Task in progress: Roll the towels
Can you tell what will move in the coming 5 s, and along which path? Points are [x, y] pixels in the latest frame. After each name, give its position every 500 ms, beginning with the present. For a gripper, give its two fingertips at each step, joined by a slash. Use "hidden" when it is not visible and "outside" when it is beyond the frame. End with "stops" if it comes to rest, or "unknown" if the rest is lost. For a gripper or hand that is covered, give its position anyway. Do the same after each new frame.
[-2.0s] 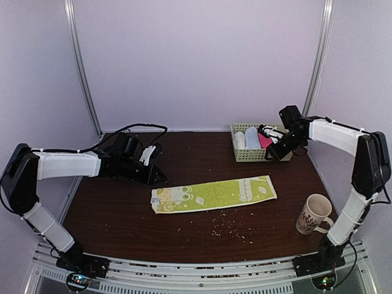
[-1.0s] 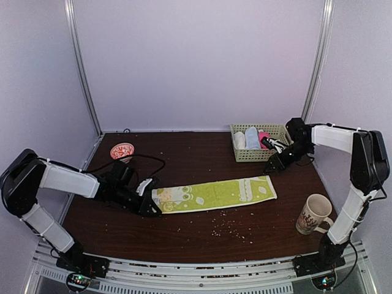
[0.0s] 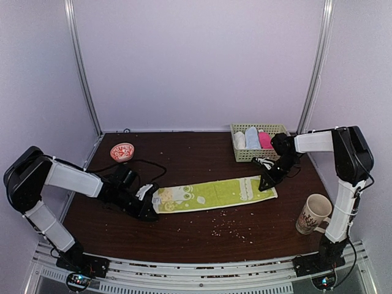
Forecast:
green patterned towel: [215, 194] [221, 192] [222, 192] [222, 192] [222, 192] [222, 192] [222, 192] [225, 191] [230, 190] [227, 191] [223, 191]
robot's left gripper: [157, 218]/[158, 218] [166, 199]/[166, 199] [167, 214]/[167, 214] [168, 205]/[168, 205] [167, 185]/[169, 186] [164, 182]/[165, 183] [164, 182]/[166, 183] [164, 182]/[166, 183] [164, 182]/[166, 183] [164, 184]/[166, 185] [163, 185]/[165, 186]
robot's right gripper: [261, 190]/[264, 188] [265, 185]/[269, 183] [265, 185]/[269, 182] [268, 181]/[275, 178] [275, 178]/[282, 176] [272, 180]/[278, 178] [272, 180]/[277, 179] [271, 180]/[272, 179] [286, 171]/[286, 170] [261, 174]/[262, 174] [232, 182]/[232, 182]

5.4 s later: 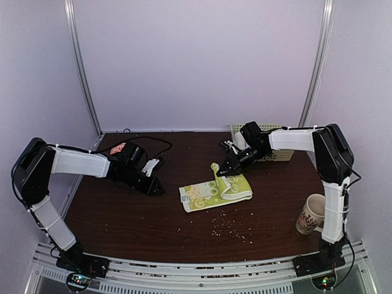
green patterned towel: [221, 192] [217, 192] [215, 194] [213, 194] [210, 195] [209, 195] [209, 195] [209, 195] [209, 195] [210, 197] [211, 201]
robot's left gripper: [162, 192]/[164, 193] [166, 193]/[169, 193] [170, 195]/[172, 195] [174, 200]/[176, 200] [175, 200]/[177, 200] [175, 200]/[177, 200] [171, 189]/[172, 189] [190, 188]/[190, 188] [188, 202]/[189, 202] [184, 207]/[184, 207] [178, 188]/[179, 188]
robot's right gripper: [218, 175]/[218, 176] [205, 180]/[205, 180] [199, 187]/[200, 187] [194, 191]/[194, 191] [191, 191]/[191, 191] [185, 194]/[189, 195] [185, 191]/[191, 192] [216, 145]/[229, 140] [219, 173]/[220, 172] [231, 196]/[231, 195] [230, 215]/[231, 214]

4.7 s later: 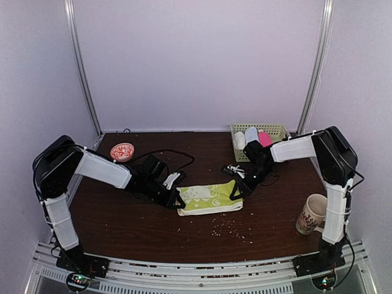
green patterned towel: [210, 198] [211, 203] [212, 204] [215, 196] [210, 186] stops
robot's left gripper: [183, 206]/[184, 206] [180, 180]/[180, 180] [195, 198]/[195, 198] [198, 182]/[199, 182] [189, 165]/[199, 172] [152, 114]/[175, 124] [191, 186]/[191, 187] [208, 205]/[208, 205] [205, 211]/[205, 211] [205, 199]/[208, 208] [208, 200]/[209, 210]
robot's right gripper: [232, 200]/[232, 200] [229, 212]/[229, 211] [236, 188]/[236, 187] [235, 190]/[235, 189] [236, 189]/[237, 188] [241, 129]/[253, 118] [229, 176]/[230, 175] [224, 201]/[225, 201] [227, 207]/[227, 207] [232, 195]/[232, 194] [237, 191]/[237, 190]

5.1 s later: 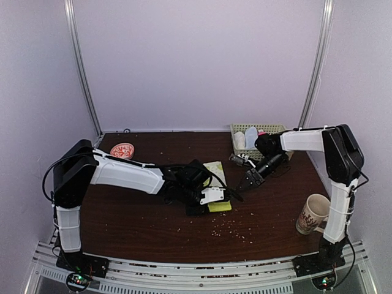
robot's left gripper: [207, 202]/[208, 212] [207, 205]/[207, 215] [207, 203]/[208, 212] [208, 208]/[208, 211] [211, 210]/[211, 211] [212, 210]/[212, 210] [212, 209]/[212, 210] [212, 210]/[212, 210] [202, 206]/[204, 209] [208, 197]/[211, 206] [213, 198]/[216, 208]
robot's right gripper: [237, 191]/[238, 190] [238, 177]/[241, 175] [238, 179]/[241, 177] [239, 180]/[241, 178] [250, 178]/[252, 173] [244, 209]/[244, 200] [226, 213]/[225, 202] [222, 212]/[222, 206] [223, 205]/[223, 204] stops

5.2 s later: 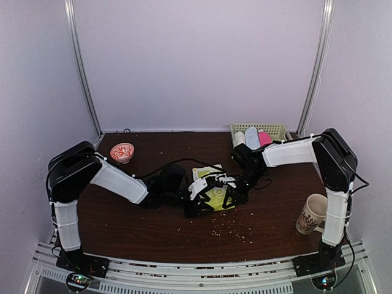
robot's left gripper: [209, 200]/[213, 210] [211, 205]/[212, 208] [209, 209]/[209, 210] [207, 212]/[207, 213] [205, 212]/[205, 213] [199, 204]/[203, 213] [212, 209]/[212, 220] [214, 208]/[214, 217] [215, 212]/[215, 216] stops
robot's right gripper: [224, 207]/[224, 206] [224, 207]/[224, 206] [226, 209]/[227, 208] [226, 215]/[226, 215] [225, 214]/[225, 214] [222, 214]/[223, 214] [222, 214]/[223, 214] [223, 214]/[223, 214] [231, 199]/[233, 199] [254, 163]/[255, 160] [243, 210]/[241, 200]

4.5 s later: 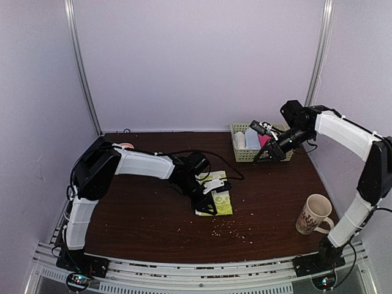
robot's left gripper: [215, 212]/[215, 214] [214, 214]/[215, 214] [214, 214]/[215, 214] [213, 213]/[214, 213] [196, 190]/[201, 194] [203, 203]/[208, 213] [210, 206]/[212, 214] [210, 207]/[211, 211] [207, 205]/[208, 213] [210, 211]/[210, 221] [210, 216]/[210, 220]
robot's right gripper: [254, 163]/[255, 160] [244, 208]/[242, 199] [221, 217]/[221, 204] [219, 215]/[219, 213] [218, 217]/[218, 216] [221, 216]/[222, 216] [223, 217]/[223, 217] [223, 216]/[223, 216] [223, 217]/[224, 217] [224, 217]/[224, 217] [226, 207]/[228, 206]

